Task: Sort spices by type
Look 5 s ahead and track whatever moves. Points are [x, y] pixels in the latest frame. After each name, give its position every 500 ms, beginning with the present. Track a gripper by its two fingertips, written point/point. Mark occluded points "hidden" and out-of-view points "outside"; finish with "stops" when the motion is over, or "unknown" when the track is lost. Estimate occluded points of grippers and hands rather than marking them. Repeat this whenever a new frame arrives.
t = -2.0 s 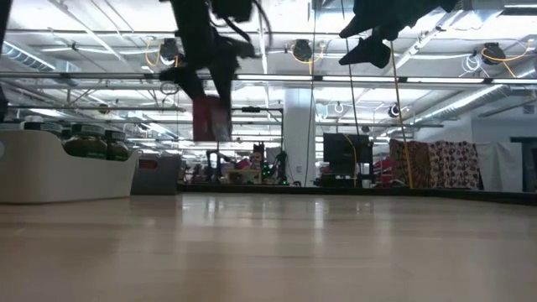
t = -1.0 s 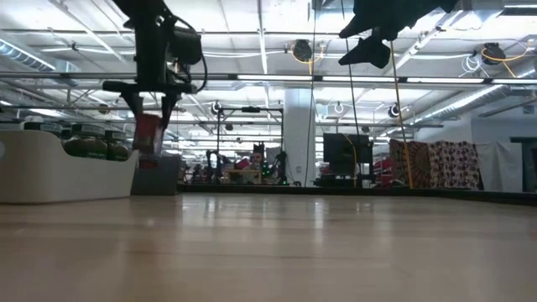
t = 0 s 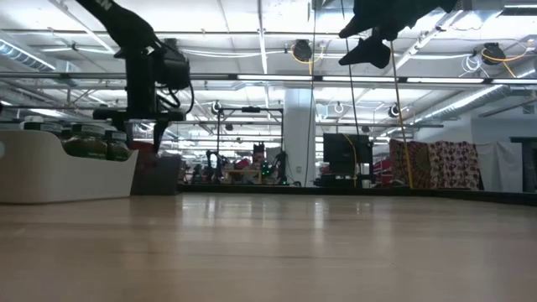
red spice tin: [143, 159] [131, 159] [135, 160] [141, 164] [143, 167] hidden hidden hidden hidden hidden hidden
robot's left gripper: [133, 153]/[154, 153] [122, 152]/[142, 154] [127, 154]/[147, 154] [134, 158]/[154, 158] [134, 159]/[154, 159] [133, 158]/[152, 159] [129, 156]/[155, 159] [141, 145]/[165, 146] [176, 77]/[192, 63] [202, 14]/outside outside
robot's right gripper: [339, 37]/[340, 61] [338, 37]/[340, 62] [338, 37]/[340, 62] [335, 32]/[337, 59] [334, 36]/[338, 61] [334, 37]/[338, 62] [334, 37]/[338, 61] [334, 36]/[338, 61] [329, 28]/[333, 54] [283, 1]/[281, 33] outside/[276, 2]

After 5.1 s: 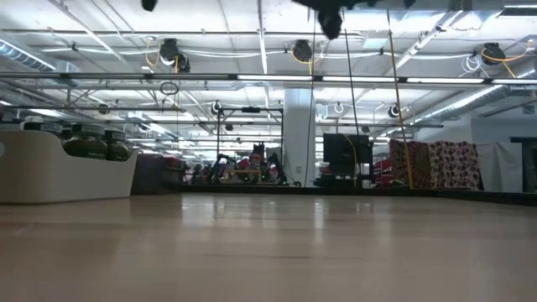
robot's left gripper: outside [154, 6]/[154, 5] [120, 35]/[120, 34] [140, 57]/[139, 56] [144, 78]/[143, 78] [147, 84]/[147, 84] stops
robot's right gripper: outside outside [357, 47]/[357, 47] [368, 71]/[368, 71] [373, 83]/[373, 83] [397, 97]/[397, 97] [402, 135]/[402, 135] stops

